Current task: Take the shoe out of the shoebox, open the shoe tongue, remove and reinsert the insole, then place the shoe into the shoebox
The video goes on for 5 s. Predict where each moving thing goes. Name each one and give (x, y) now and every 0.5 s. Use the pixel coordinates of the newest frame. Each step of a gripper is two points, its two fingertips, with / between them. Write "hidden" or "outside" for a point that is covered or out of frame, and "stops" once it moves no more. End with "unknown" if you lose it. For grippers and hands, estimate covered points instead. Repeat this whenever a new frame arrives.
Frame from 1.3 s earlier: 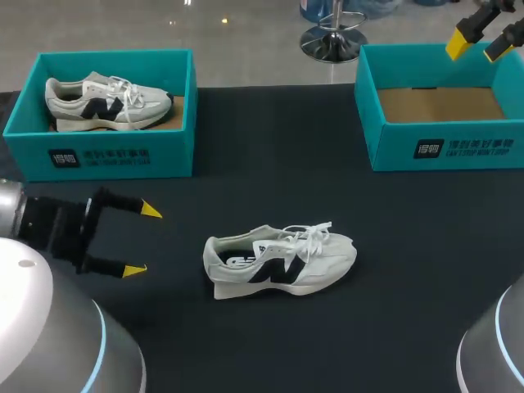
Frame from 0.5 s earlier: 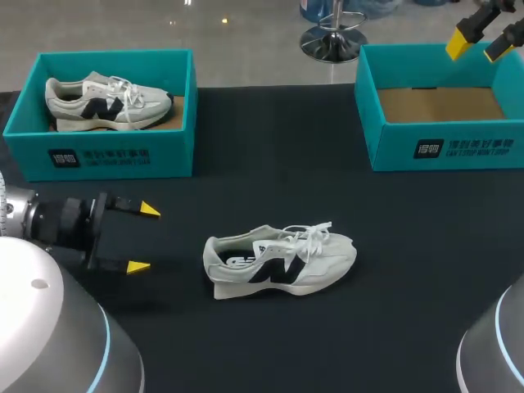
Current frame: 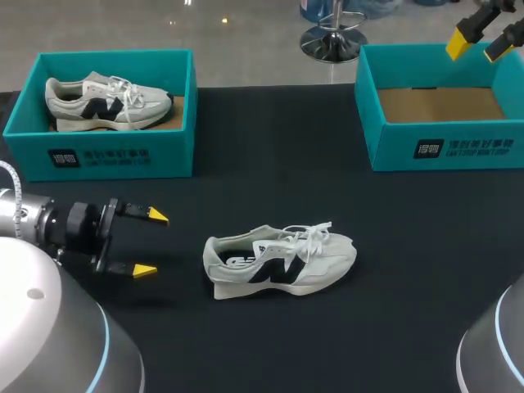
robot's left gripper: (166, 225)/(156, 268) (167, 226)/(158, 267) (182, 241)/(178, 279) (199, 250)/(195, 285) (209, 255)/(206, 290) (218, 258)/(217, 292) (221, 250)/(219, 284) (227, 251)/(224, 285) (229, 254)/(226, 289) stops

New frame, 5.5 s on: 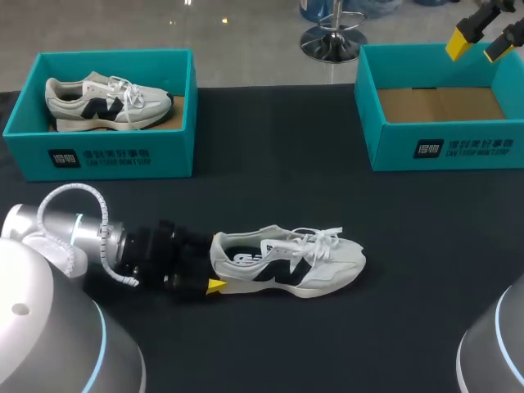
robot's right gripper: (451, 58)/(485, 58) (451, 58)/(485, 58) (417, 70)/(462, 72) (338, 132)/(389, 127) (337, 135)/(387, 134) (321, 157)/(374, 157) (283, 189)/(335, 191) (272, 195)/(324, 198) (271, 195)/(323, 198) (273, 213)/(323, 220) (257, 229)/(305, 235)

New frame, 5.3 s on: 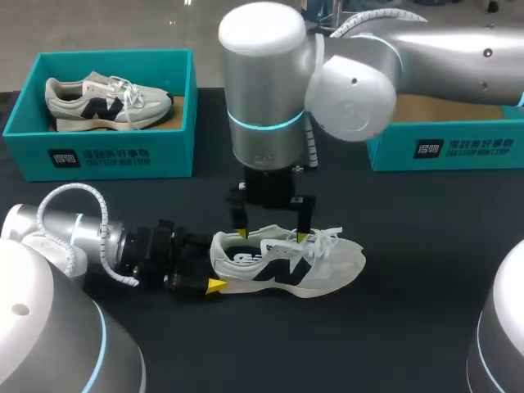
robot's right gripper: (248, 238)/(296, 240) (242, 238)/(288, 236) (241, 238)/(287, 234) (243, 239)/(288, 232) (243, 250)/(286, 238) (254, 257)/(293, 242) (263, 259)/(299, 243) (282, 247)/(292, 243) (299, 237)/(300, 237) (314, 225)/(315, 225) (300, 219)/(329, 214)

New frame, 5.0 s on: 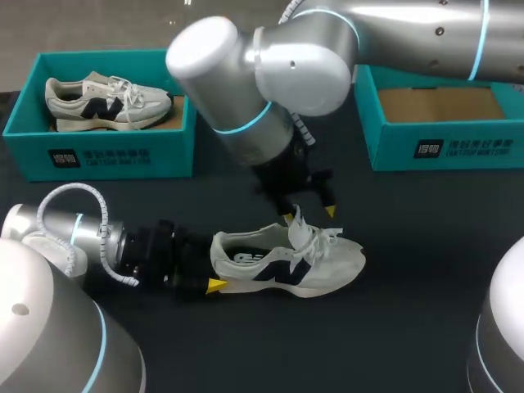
robot's right gripper: (300, 219)/(329, 214) (283, 231)/(325, 224) (306, 224)/(325, 223) (331, 222)/(332, 222) (323, 223)/(336, 226) (278, 225)/(327, 220) (245, 245)/(288, 219) (243, 254)/(274, 217) (244, 273)/(257, 228) (258, 272)/(253, 228) (256, 255)/(254, 233)

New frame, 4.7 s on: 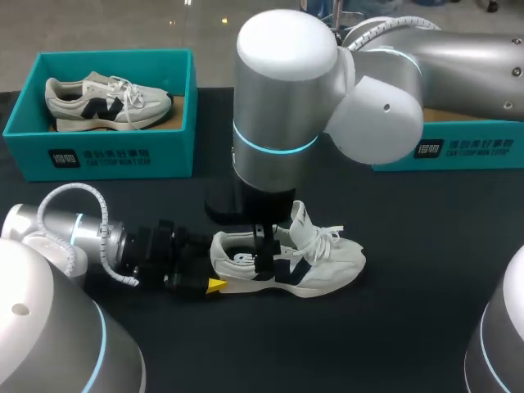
robot's right gripper: (261, 272)/(256, 229) (253, 249)/(252, 240) (258, 244)/(258, 244) (265, 243)/(265, 243) (263, 250)/(263, 250) (264, 254)/(264, 246) (263, 264)/(263, 248) (259, 267)/(259, 262) (258, 269)/(258, 269) (260, 256)/(260, 256) (261, 251)/(261, 251)

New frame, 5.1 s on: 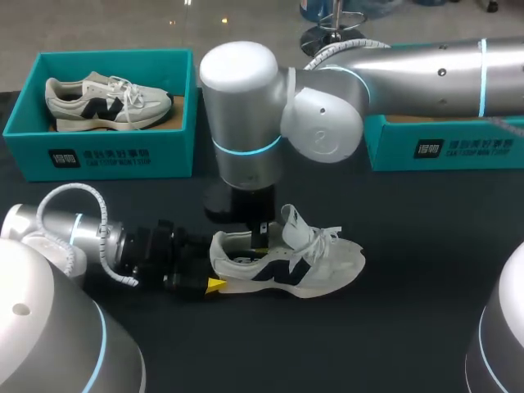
black insole with white logo: (287, 267) (287, 266) (287, 265) (286, 268) (285, 270) (286, 272) (286, 271) (287, 264) (287, 255) (279, 250) (269, 244)
robot's right gripper: (262, 252)/(262, 252) (262, 256)/(262, 256) (264, 264)/(265, 250) (259, 275)/(260, 261) (258, 275)/(258, 269) (258, 274)/(259, 273) (260, 273)/(260, 272) (265, 260)/(265, 259) (273, 240)/(273, 240) (267, 224)/(267, 224) (251, 223)/(251, 222)

